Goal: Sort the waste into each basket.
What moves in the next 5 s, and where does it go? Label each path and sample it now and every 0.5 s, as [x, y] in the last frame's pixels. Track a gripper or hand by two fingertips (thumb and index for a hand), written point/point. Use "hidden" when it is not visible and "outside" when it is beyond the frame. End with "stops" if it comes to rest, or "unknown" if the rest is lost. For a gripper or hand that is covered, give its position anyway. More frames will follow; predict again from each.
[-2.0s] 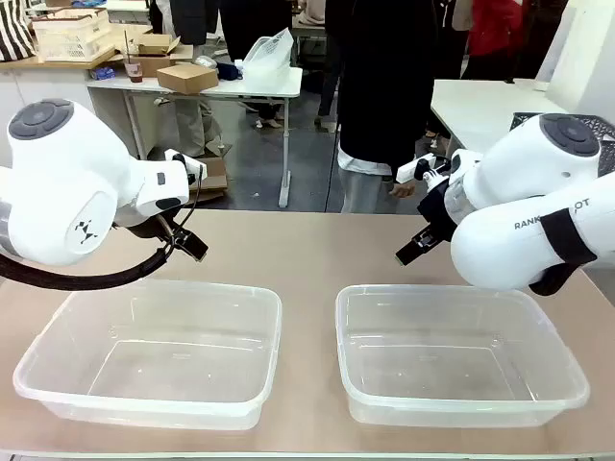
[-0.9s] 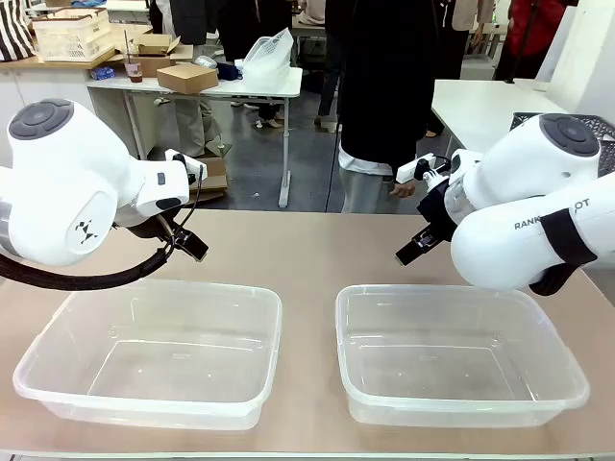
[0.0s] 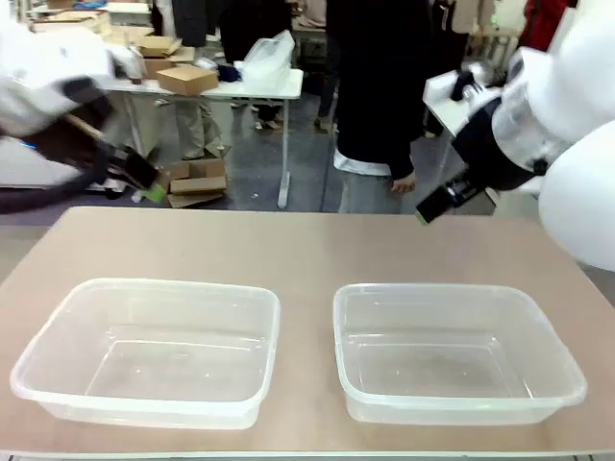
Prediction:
dark gray perforated basket: hidden hidden [565, 146] [524, 159] [488, 187] [506, 220] [508, 230] [511, 240] stops
dented red can: hidden hidden [567, 130] [518, 140] [469, 164] [471, 194] [473, 206] [474, 218] hidden hidden hidden
crushed black Pepsi can: hidden hidden hidden hidden hidden [494, 210] [497, 224] [500, 238] [499, 243] [496, 244] [493, 245]
crushed red cola can: hidden hidden [569, 136] [525, 151] [477, 175] [479, 207] [480, 227] [482, 247] [484, 255] stops
hand on the left: [414, 182]/[404, 193] outside [526, 119]/[521, 139] [493, 138]/[487, 158] [490, 174]/[480, 192] [532, 198]/[523, 218] [487, 176]/[483, 193] [441, 154]/[444, 167] outside outside outside
hand on the right: outside outside [598, 117]/[609, 128] [555, 137]/[568, 132] [502, 140]/[517, 133] outside outside outside outside outside [490, 236]/[501, 235]
robot's left gripper: [159, 200]/[113, 183] [155, 192]/[108, 175] [70, 115]/[54, 145] [23, 84]/[27, 144] [31, 77]/[27, 138] [23, 76]/[23, 139] [23, 77]/[23, 139] [17, 139]/outside [20, 254]/outside [17, 252]/outside [27, 258]/outside
robot's right gripper: [466, 196]/[423, 220] [477, 192]/[425, 221] [569, 126]/[522, 107] outside outside outside outside [501, 131]/[493, 54] [379, 270]/[331, 236] [376, 271]/[328, 237] [307, 306]/[251, 285]

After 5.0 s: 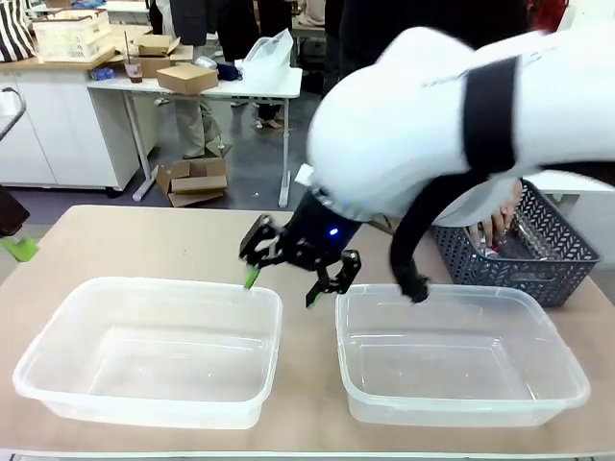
clear plastic bin: [154, 351] [154, 351] [154, 351] [154, 351] [154, 351] [154, 351] [158, 350] [159, 347] [153, 306] [144, 242] [143, 250]
dented red can: hidden hidden [490, 224] [490, 226] [489, 230] [488, 233] [499, 232] [502, 234] [499, 228] [496, 217] [496, 228]
crushed black Pepsi can: [493, 245] [487, 241] [480, 237] hidden hidden hidden hidden hidden hidden [490, 240] [485, 234]
crushed red cola can: [488, 255] [488, 255] [488, 255] hidden hidden hidden [488, 255] [488, 255] [492, 255] [498, 255] [502, 253]
hand on the left: outside outside outside outside outside outside [494, 228]/[483, 243] [494, 224]/[484, 234] [492, 219]/[484, 230] [488, 215]/[483, 232] [507, 206]/[503, 224]
hand on the right: [490, 236]/[501, 235] [502, 231]/[513, 234] [513, 226]/[525, 232] outside outside outside outside outside outside [489, 192]/[505, 211] [493, 190]/[508, 210]
robot's left gripper: [27, 258]/outside [76, 267]/[13, 265] [80, 262]/[18, 260] [78, 291]/[16, 286] [106, 327]/[49, 329] [92, 318]/[84, 319] [97, 318]/[79, 319] [89, 317]/[85, 317] [79, 297]/[76, 297] [45, 209]/[41, 210] [47, 221]/[42, 222]
robot's right gripper: [307, 306]/[251, 285] [305, 348]/[247, 340] [304, 346]/[248, 338] [305, 347]/[248, 340] [305, 347]/[248, 340] [295, 354]/[278, 352] [279, 353]/[273, 352] [281, 349]/[278, 349] [288, 327]/[285, 326] [303, 244]/[299, 244] [302, 243]/[298, 243]

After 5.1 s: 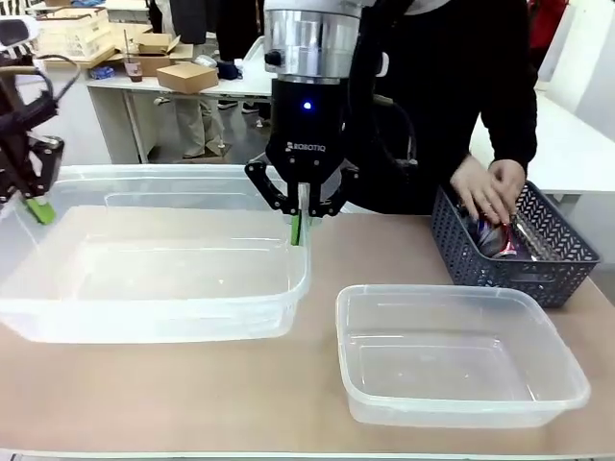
clear plastic bin: [142, 252] [277, 235] [338, 240] [341, 246] stops
dented red can: [496, 230] [489, 246] [494, 248] [490, 237] [489, 223] hidden [381, 132] [329, 226] [307, 295] stops
crushed black Pepsi can: [484, 232] hidden hidden hidden hidden [488, 244] [488, 245] [485, 243] [483, 241] hidden [350, 138]
crushed red cola can: [503, 253] [505, 263] [501, 261] [492, 253] [488, 249] [493, 258] [493, 258] [493, 258] [492, 256] [486, 247] [486, 247]
hand on the left: [510, 204]/[507, 223] [490, 213]/[489, 231] outside outside outside outside [381, 126]/[385, 143] [364, 173]/[353, 187] [414, 146]/[414, 157] [430, 143]/[422, 162] [357, 114]/[345, 134]
hand on the right: [494, 190]/[508, 210] [499, 202]/[520, 213] [503, 227]/[514, 239] outside outside outside [502, 231]/[515, 245] [494, 240]/[507, 247] [491, 239]/[501, 243] outside [482, 235]/[496, 245]
robot's left gripper: [49, 222]/[44, 223] [171, 215]/[167, 216] [243, 196]/[240, 196] [231, 211]/[228, 212] [232, 221]/[229, 221] stops
robot's right gripper: [303, 242]/[299, 242] [410, 216]/[405, 216] [466, 243]/[462, 242] [443, 250]/[440, 249] stops

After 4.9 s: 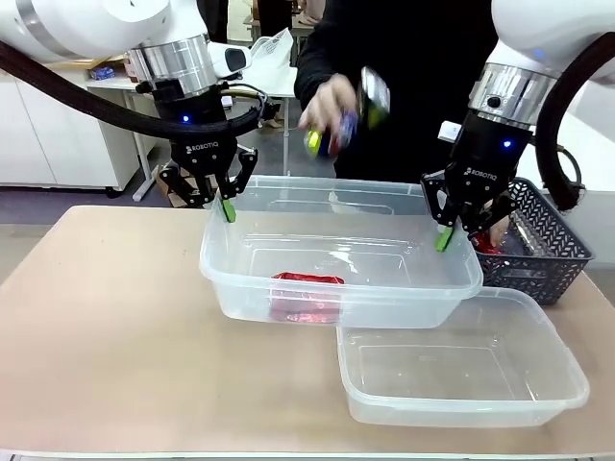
clear plastic bin: [339, 251] [339, 251] [339, 251] [339, 251] [339, 251] [339, 249] [339, 240] [338, 230] [336, 175] [345, 175] [345, 176]
dented red can: [307, 298] [308, 298] [308, 298] [308, 298] [308, 298] [308, 296] [308, 285] [307, 274] [311, 213] [320, 207] [320, 208]
crushed black Pepsi can: [347, 115] [360, 230] [365, 280] [365, 284] [366, 284] [368, 282] [367, 272] [366, 262] [368, 202] [373, 204] [373, 204]
crushed red cola can: [486, 247] [488, 245] [460, 203] [404, 153] [332, 189] [348, 245] [348, 236] [348, 227] [344, 174] [350, 173] [350, 174]
hand on the left: [352, 108]/[337, 130] [381, 140]/[377, 154] [402, 144]/[405, 162] [403, 135]/[404, 165] [350, 154]/[339, 180] [333, 163]/[341, 185] [299, 150]/[317, 186] [266, 137]/[293, 187] [266, 119]/[288, 169] [276, 121]/[297, 173] [276, 122]/[296, 174]
hand on the right: [482, 233]/[495, 244] [478, 243]/[502, 250] [460, 203]/[479, 215] [437, 144]/[443, 165] outside outside outside [430, 140]/[394, 189] [415, 123]/[382, 172] [407, 123]/[382, 173] [407, 123]/[383, 174]
robot's left gripper: [232, 220]/[228, 220] [232, 220]/[228, 220] [232, 220]/[228, 220] [232, 220]/[228, 220] [232, 220]/[228, 220] [232, 220]/[228, 220] [232, 220]/[228, 220] [233, 205]/[230, 205] [250, 159]/[247, 160] [259, 159]/[256, 160] [258, 162]/[256, 163]
robot's right gripper: [443, 251]/[440, 250] [443, 251]/[440, 250] [443, 251]/[440, 250] [443, 251]/[440, 250] [443, 251]/[440, 250] [443, 251]/[440, 250] [443, 251]/[440, 250] [439, 231]/[436, 231] [425, 169]/[423, 169] stops

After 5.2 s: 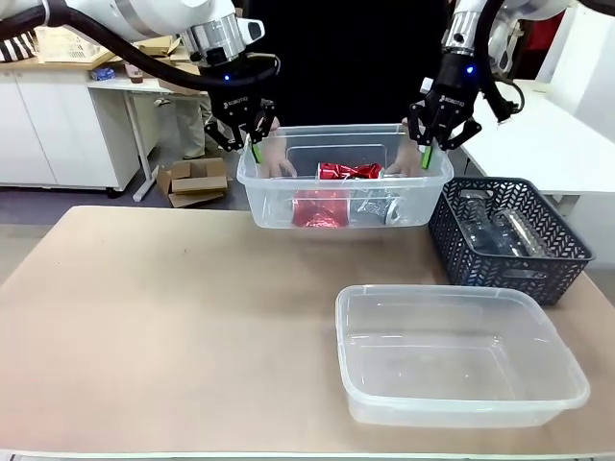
clear plastic bin: [345, 177] [346, 178] [345, 181] [343, 182] [340, 184] [332, 180] [321, 175] [300, 156] [265, 165] [226, 182] [188, 199]
dented red can: [320, 208] [321, 211] [321, 214] [320, 216] [317, 217] [311, 212] [303, 205] [268, 176] [237, 178] [210, 188] [182, 199]
crushed black Pepsi can: [373, 205] [374, 207] [376, 210] [377, 212] [375, 212] [365, 207] [352, 200] [321, 183] [280, 189] [239, 201] [198, 213]
crushed red cola can: [350, 174] [350, 176] [350, 179] [348, 181] [346, 182] [339, 178] [328, 173] [313, 155] [283, 162] [250, 176] [216, 189]
hand on the left: [276, 123]/[296, 175] [277, 125]/[297, 176] [276, 127]/[296, 178] [273, 129]/[296, 179] [271, 131]/[294, 180] [265, 130]/[288, 177] [255, 129]/[278, 173] [211, 103]/[198, 152] [240, 105]/[220, 150] [289, 115]/[272, 154] [339, 125]/[324, 159]
hand on the right: [406, 123]/[383, 174] [407, 125]/[385, 175] [406, 128]/[385, 176] [405, 130]/[385, 177] [403, 132]/[382, 178] [394, 130]/[374, 176] [379, 126]/[362, 172] [375, 124]/[365, 179] [387, 133]/[386, 186] [403, 146]/[412, 194] [418, 159]/[437, 201]
robot's left gripper: [258, 162]/[256, 163] [273, 153]/[237, 164] [278, 145]/[232, 159] [274, 145]/[228, 159] [279, 131]/[231, 144] [211, 35]/[171, 85] [178, 69]/[145, 125] [181, 54]/[148, 110] [181, 54]/[148, 110] [256, 125]/[212, 164] [340, 267]/[283, 287]
robot's right gripper: [426, 170]/[423, 169] [445, 170]/[408, 159] [452, 164]/[406, 153] [456, 165]/[408, 155] [457, 156]/[409, 146] [501, 130]/[455, 85] [512, 160]/[487, 99] [509, 145]/[481, 84] [510, 145]/[482, 84] [581, 193]/[542, 153] [600, 225]/[559, 192]

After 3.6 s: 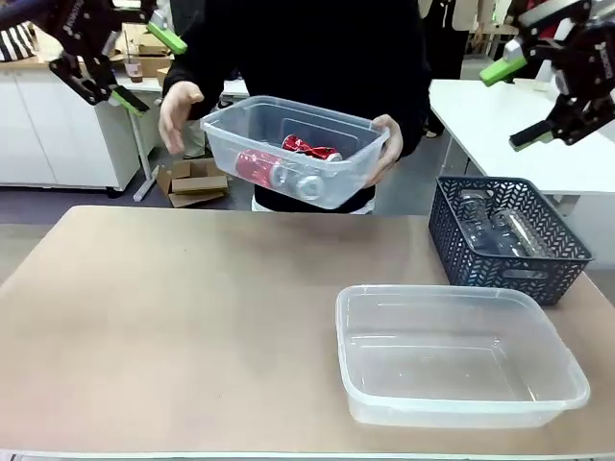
clear plastic bin: [295, 152] [257, 168] [219, 185] [181, 202] [143, 219] [104, 235] [74, 249] stops
dented red can: [259, 169] [232, 180] [204, 190] [176, 201] [149, 211] [121, 222] [99, 230] stops
crushed black Pepsi can: [313, 180] [272, 192] [231, 204] [190, 216] [148, 228] [107, 240] [74, 250] stops
crushed red cola can: [310, 151] [277, 165] [243, 178] [209, 192] [175, 206] [141, 220] [114, 230] stops
clear plastic bottle: [479, 227] [479, 227] [479, 227] [479, 227] [479, 227] [479, 227] [479, 227] hidden [478, 236] [484, 236] [487, 236]
hand on the left: [201, 97]/[179, 147] [250, 107]/[231, 151] [299, 117]/[282, 155] [348, 127]/[334, 159] [398, 137]/[386, 163] [447, 147]/[438, 168] [492, 169]/[489, 187] [514, 226]/[520, 249] [506, 231]/[490, 243] [508, 231]/[498, 247] [496, 229]/[495, 250]
hand on the right: [375, 123]/[366, 181] [390, 136]/[391, 188] [406, 149]/[417, 195] [421, 162]/[442, 202] [436, 175]/[468, 210] [452, 188]/[493, 217] [467, 195]/[511, 220] [482, 190]/[506, 211] [490, 201]/[522, 223] [489, 188]/[514, 217] [490, 202]/[515, 224]
robot's left gripper: [181, 54]/[148, 110] [181, 54]/[148, 110] [282, 167]/[234, 199] [335, 257]/[280, 278] [357, 321]/[294, 323] [363, 340]/[303, 349] [384, 362]/[324, 371] [381, 360]/[322, 370] [380, 357]/[321, 367] [380, 360]/[322, 370] [381, 362]/[323, 372]
robot's right gripper: [510, 145]/[482, 84] [510, 145]/[482, 84] [597, 217]/[557, 182] [600, 225]/[559, 192] [600, 225]/[559, 192] [600, 225]/[559, 192] [600, 225]/[559, 192] [610, 256]/[567, 228] [604, 227]/[562, 195] outside/[578, 273] [587, 301]/[533, 278]

